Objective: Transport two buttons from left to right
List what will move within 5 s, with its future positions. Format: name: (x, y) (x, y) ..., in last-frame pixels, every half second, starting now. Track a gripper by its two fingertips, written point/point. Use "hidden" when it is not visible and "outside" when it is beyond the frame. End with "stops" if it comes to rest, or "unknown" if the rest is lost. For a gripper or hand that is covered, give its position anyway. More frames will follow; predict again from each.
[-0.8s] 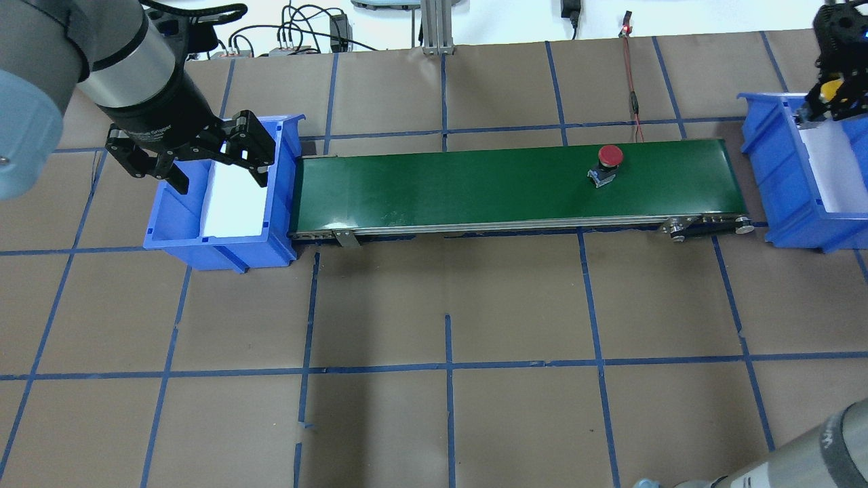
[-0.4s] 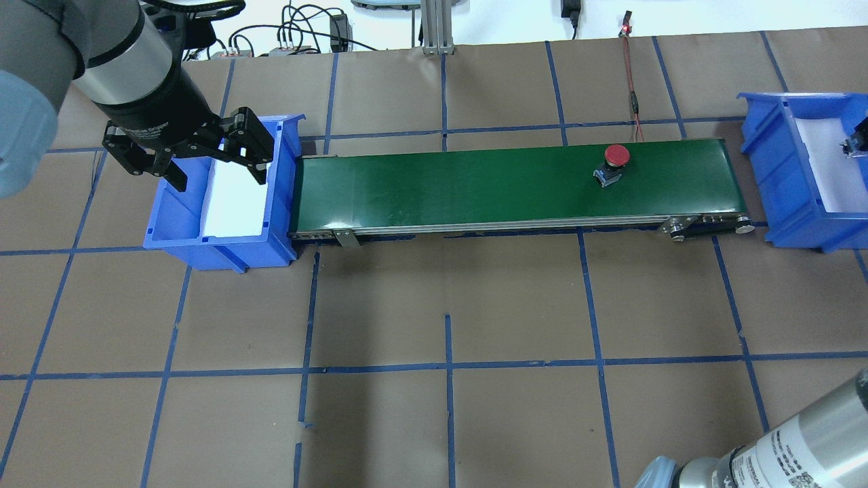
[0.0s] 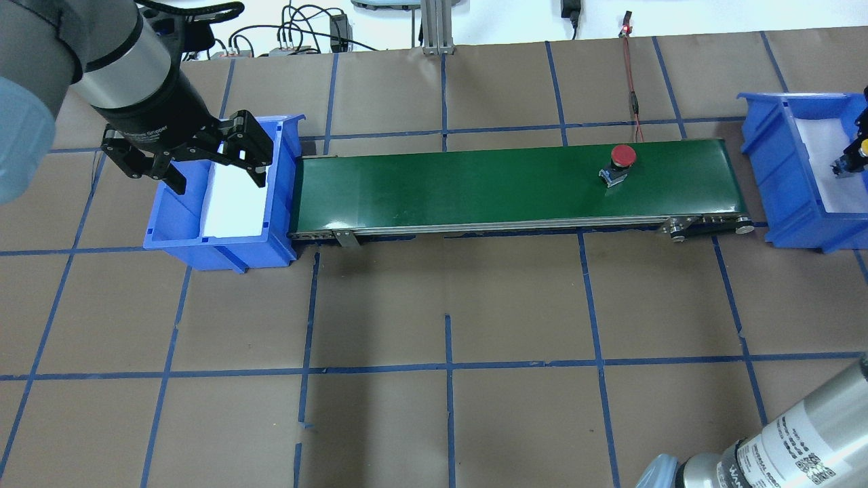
red push button: (618, 164) (626, 164) (633, 163) (639, 163) (647, 163) (655, 162) (662, 161) (669, 161) (677, 160) (685, 159) (692, 159)
robot's right gripper: (855, 168)/(849, 152) (858, 175)/(847, 144) (843, 141)/(826, 95) (734, 153)/(717, 110) (706, 169)/(689, 127) (704, 171)/(687, 129) (704, 171)/(687, 129) stops

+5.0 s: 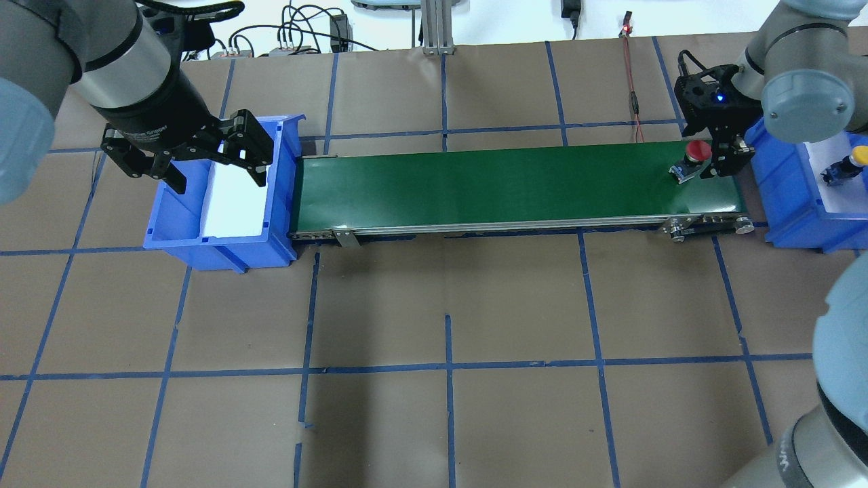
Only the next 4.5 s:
red push button: (692, 159) (695, 157) (744, 126) (851, 127) (844, 141) (832, 155) (826, 163) stops
robot's right gripper: (705, 175)/(688, 135) (700, 174)/(689, 150) (741, 142)/(734, 125) (862, 134)/(857, 116) (835, 165)/(829, 149) (819, 175)/(812, 155) (841, 171)/(826, 126) (819, 124)/(814, 74) (698, 103)/(726, 58) (617, 102)/(674, 79)

